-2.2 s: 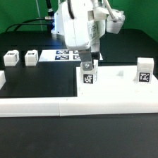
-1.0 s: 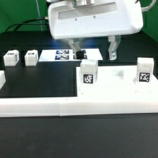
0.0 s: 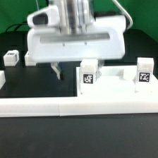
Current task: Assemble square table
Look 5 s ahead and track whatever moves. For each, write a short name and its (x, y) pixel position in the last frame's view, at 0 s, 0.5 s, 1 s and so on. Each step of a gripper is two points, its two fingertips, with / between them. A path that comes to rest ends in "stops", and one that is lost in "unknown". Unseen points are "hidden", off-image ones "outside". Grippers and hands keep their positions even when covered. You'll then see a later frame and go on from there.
white square tabletop: (114, 84) (114, 84) (114, 84) (114, 84) (108, 82) (92, 77) (82, 74) (77, 74) (86, 77) (83, 78) (81, 79)
white tagged table leg: (89, 77) (89, 77) (89, 77) (89, 77) (87, 75) (85, 70) (85, 68) (97, 65) (111, 63) (110, 61) (109, 58)
white tagged table leg: (144, 75) (144, 75) (144, 75) (144, 75) (138, 71) (123, 63) (112, 57) (103, 53) hidden hidden (77, 54)
gripper: (65, 79)/(93, 78) (73, 88)/(101, 87) (76, 88)/(81, 88) (77, 88)/(79, 88) (69, 85)/(71, 85) (59, 84)/(62, 84) (58, 85)/(60, 84) (71, 88)/(72, 87) (85, 89)/(85, 88) (92, 89)/(90, 89) (111, 88)/(108, 87)

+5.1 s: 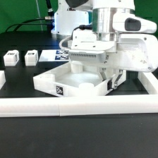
white square tabletop: (80, 79) (78, 83) (81, 85) (90, 83) (99, 81) (106, 80) (104, 83) (102, 84) (100, 84) stops
white tagged table leg: (109, 58) (108, 58) (106, 59) (112, 58) (118, 56) (123, 55) (122, 58) (121, 60) stops
white tagged table leg: (77, 54) (68, 57) (62, 60) (69, 58) (75, 56) (80, 55) (78, 58) (76, 61) (75, 61) stops
gripper: (110, 88)/(107, 88) (118, 88)/(115, 87) (117, 88)/(114, 87) (122, 87)/(119, 87) (128, 87)/(125, 87) (137, 85)/(134, 85) (135, 87)/(115, 83) (136, 88)/(109, 83) (135, 83)/(108, 77) (126, 48)/(97, 38) (121, 49)/(92, 39)

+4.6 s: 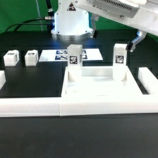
gripper: (126, 49)/(97, 39) (113, 47)/(85, 36) (77, 34)/(60, 24) (66, 34)/(59, 27) (27, 37)/(38, 31) (22, 39)/(40, 35) (17, 40)/(41, 40) (16, 44)/(40, 45) (14, 48)/(38, 48) (18, 52)/(40, 52) (21, 53)/(42, 51)

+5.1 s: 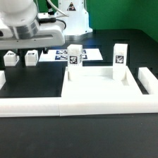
white tagged table leg: (31, 58) (31, 58) (33, 58) (35, 58) (36, 58) (34, 40) (35, 35) (28, 24) (34, 20) (57, 22) (82, 26)
gripper: (21, 54)/(42, 52) (21, 53)/(42, 50) (23, 58)/(44, 55) (29, 58)/(42, 56) (31, 58)/(40, 57) (29, 48)/(38, 46) (29, 36)/(39, 34) (19, 19)/(31, 16) (33, 19)/(46, 16) (63, 19)/(77, 18) (87, 28)/(101, 26)

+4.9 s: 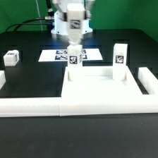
white tagged table leg: (75, 24) (109, 32) (126, 41) (130, 51) (131, 56) (133, 62) (134, 68) (134, 66) (135, 67) (134, 68) (133, 69)
gripper: (73, 24)/(87, 22) (114, 33)/(130, 31) (118, 40)/(133, 39) (126, 47)/(140, 46) (125, 52)/(139, 51) (123, 60)/(137, 59) (128, 65)/(142, 64) (125, 61)/(139, 60) (128, 64)/(142, 63) (126, 61)/(140, 61) (125, 64)/(138, 64)

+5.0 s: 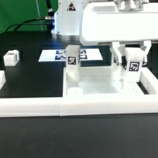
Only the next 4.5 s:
white square tabletop: (99, 84) (97, 84) (96, 85) (96, 85) (96, 85) (96, 85) (96, 85) (96, 85) (103, 85) (111, 85)
white tagged table leg: (118, 60) (118, 60) (117, 60) (116, 60) (116, 60) (116, 60) (116, 60) (116, 60) (121, 60) (129, 60)
white tagged table leg: (73, 61) (73, 61) (72, 61) (71, 61) (71, 61) (71, 61) (71, 61) (71, 61) (76, 61) (84, 61)
white tagged table leg: (133, 69) (130, 74) (128, 74) (127, 74) (126, 75) (126, 75) (126, 75) (125, 75) (130, 74) (139, 74)
gripper: (125, 64)/(138, 64) (122, 70)/(136, 69) (119, 72)/(136, 71) (112, 72)/(143, 71) (111, 71)/(142, 69) (107, 68)/(139, 65) (109, 72)/(137, 69) (116, 71)/(131, 70) (119, 70)/(133, 72) (131, 70)/(141, 73)

